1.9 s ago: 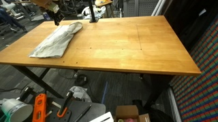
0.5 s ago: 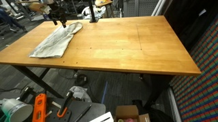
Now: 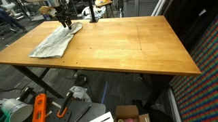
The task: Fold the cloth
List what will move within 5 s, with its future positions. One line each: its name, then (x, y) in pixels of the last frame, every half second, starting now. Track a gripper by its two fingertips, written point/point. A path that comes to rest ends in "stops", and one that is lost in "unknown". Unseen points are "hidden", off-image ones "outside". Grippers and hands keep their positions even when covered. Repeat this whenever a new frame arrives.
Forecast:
gripper: (70, 29)/(65, 27) (71, 28)/(70, 28) (71, 28)/(71, 28) (68, 24)/(68, 24) (56, 21)/(56, 21) (48, 18)/(48, 18) (48, 17)/(48, 17) (51, 18)/(51, 17) (58, 18)/(58, 18) (60, 23)/(60, 21) (64, 20)/(59, 16)

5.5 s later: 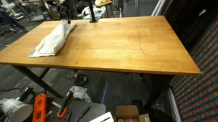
gripper: (69, 24)/(62, 20) (74, 28)/(66, 24) (80, 28)/(73, 25) (88, 26)/(80, 24) (88, 26)/(80, 24) (85, 20)/(73, 18) (72, 26)/(57, 25) (52, 35)/(34, 35) (43, 44)/(26, 45) (42, 47)/(27, 49) (43, 51)/(36, 52)

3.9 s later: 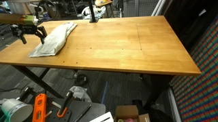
white cloth: (55, 39) (55, 39) (55, 39) (55, 39) (54, 40) (53, 40) (53, 40) (52, 40) stops
gripper: (43, 44)/(26, 44) (42, 47)/(26, 48) (43, 50)/(35, 52) (40, 52)/(39, 52) (36, 52)/(35, 52) (32, 51)/(32, 52) (31, 47)/(30, 47) (28, 46)/(27, 46) (27, 57)/(26, 57) (30, 59)/(22, 59) (35, 40)/(20, 40)

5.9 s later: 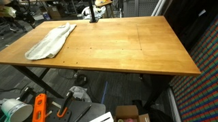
gripper: (34, 28)/(21, 27) (35, 26)/(23, 26) (31, 17)/(24, 21) (35, 22)/(28, 25) (47, 25)/(40, 25) (53, 29)/(49, 29) (54, 29)/(52, 29) (55, 28)/(54, 28) (56, 23)/(56, 23) (57, 22)/(56, 22) (61, 22)/(61, 22)

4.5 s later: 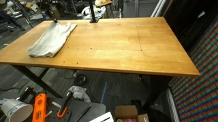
gripper: (57, 22)/(56, 22) (61, 22)/(60, 22) (62, 24)/(60, 23) (62, 21)/(59, 19) (67, 22)/(63, 20) (70, 24)/(67, 22) (73, 27)/(69, 25) (74, 27)/(71, 24) (78, 26)/(75, 24) (79, 25)/(76, 22) (77, 16)/(71, 13)

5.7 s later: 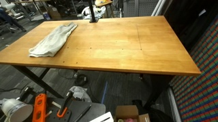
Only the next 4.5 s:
gripper: (69, 13)/(60, 13) (64, 16)/(55, 16) (54, 18)/(44, 19) (44, 29)/(33, 30) (45, 33)/(36, 34) (53, 33)/(44, 34) (60, 34)/(52, 35) (66, 36)/(57, 37) (67, 36)/(59, 36) (67, 35)/(58, 35)

